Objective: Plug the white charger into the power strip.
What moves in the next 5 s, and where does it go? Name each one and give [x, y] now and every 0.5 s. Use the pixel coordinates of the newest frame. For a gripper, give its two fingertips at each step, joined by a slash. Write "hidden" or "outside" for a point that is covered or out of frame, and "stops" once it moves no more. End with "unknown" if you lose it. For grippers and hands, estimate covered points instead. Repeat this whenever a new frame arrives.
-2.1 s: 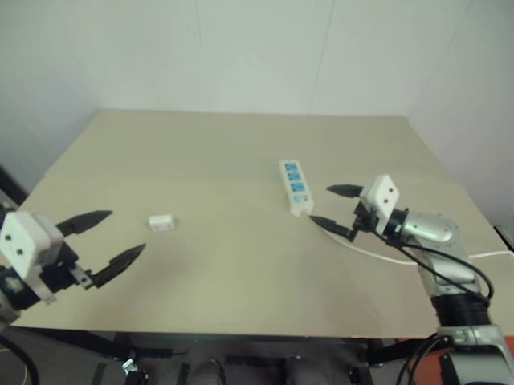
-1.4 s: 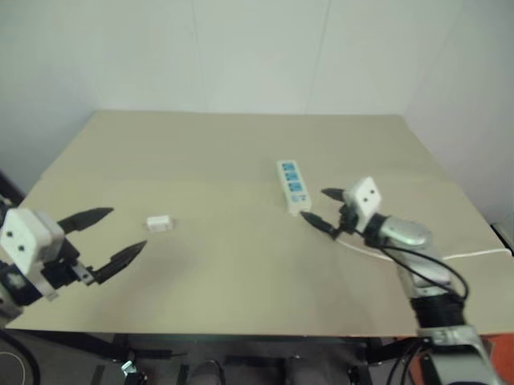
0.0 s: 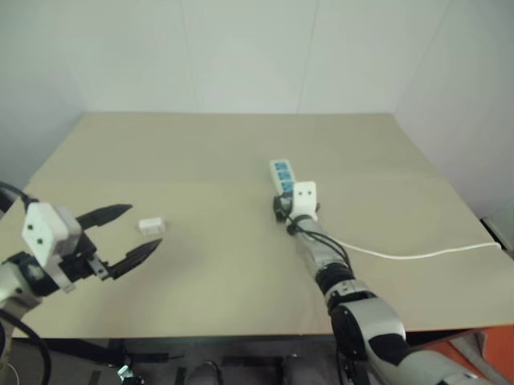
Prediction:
white power strip with blue sockets: [286, 187] [271, 184] [240, 222] [234, 260] [230, 258] [227, 255] [227, 254] [227, 254] [227, 258] [226, 262] [225, 263]
white charger: [151, 226] [147, 227] [145, 228] [142, 230] [137, 231] [134, 232] [136, 231] [143, 229] [178, 221] [213, 213] [232, 218]
left gripper: [133, 206]/[162, 238] [132, 207]/[161, 240] [129, 205]/[158, 239] [129, 201]/[152, 238] [123, 184]/[126, 223] [141, 192]/[131, 223] [145, 208]/[137, 236] [155, 218]/[151, 242] [189, 211]/[187, 231] [224, 204]/[223, 220] [244, 208]/[243, 223]
right gripper: [303, 197]/[275, 202] [289, 193]/[264, 198] [267, 215]/[254, 242] [258, 243]/[254, 274] [254, 242]/[249, 272] [251, 240]/[246, 270] [252, 239]/[247, 270] [252, 240]/[247, 270] [251, 242]/[247, 272] [250, 244]/[247, 275] [249, 245]/[246, 276]

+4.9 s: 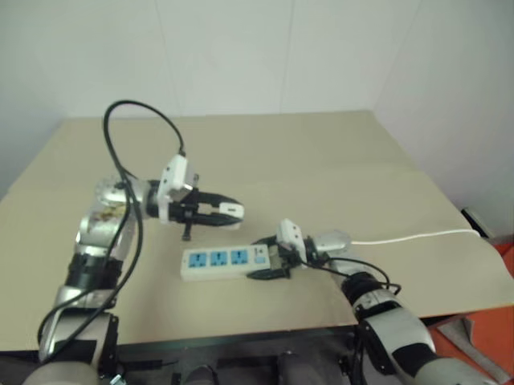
white charger: [231, 215] [234, 230] [237, 241] [239, 244] [239, 250] [241, 250] [240, 252] [239, 253] [238, 255] stops
left gripper: [243, 205]/[243, 220] [246, 220]/[245, 235] [247, 230]/[248, 243] [250, 233]/[251, 245] [249, 240]/[251, 252] [251, 240]/[252, 252] [250, 242]/[251, 254] [249, 243]/[251, 255] [247, 245]/[249, 257] [246, 248]/[247, 260] [240, 242]/[241, 260]

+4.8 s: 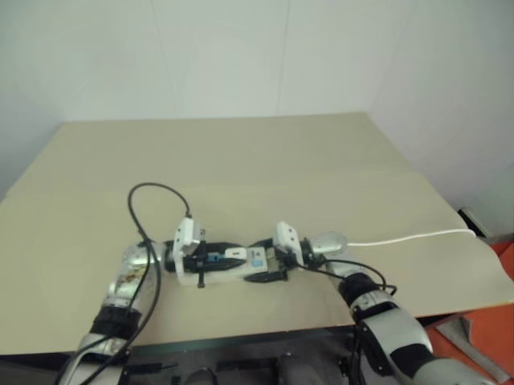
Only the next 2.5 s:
white power strip with blue sockets: [222, 266] [223, 265] [222, 265] [227, 264] [232, 264] [235, 263]
white charger: [235, 258] [236, 258] [235, 257] [240, 257] [246, 257] [250, 257]
left gripper: [245, 249]/[247, 261] [232, 233]/[233, 258] [215, 215]/[216, 253] [193, 226]/[197, 264] [171, 238]/[178, 276] [153, 247]/[162, 285]
right gripper: [247, 248]/[243, 278] [247, 247]/[244, 279] [246, 246]/[243, 281] [266, 241]/[265, 275] [287, 236]/[286, 269] [304, 232]/[303, 265]

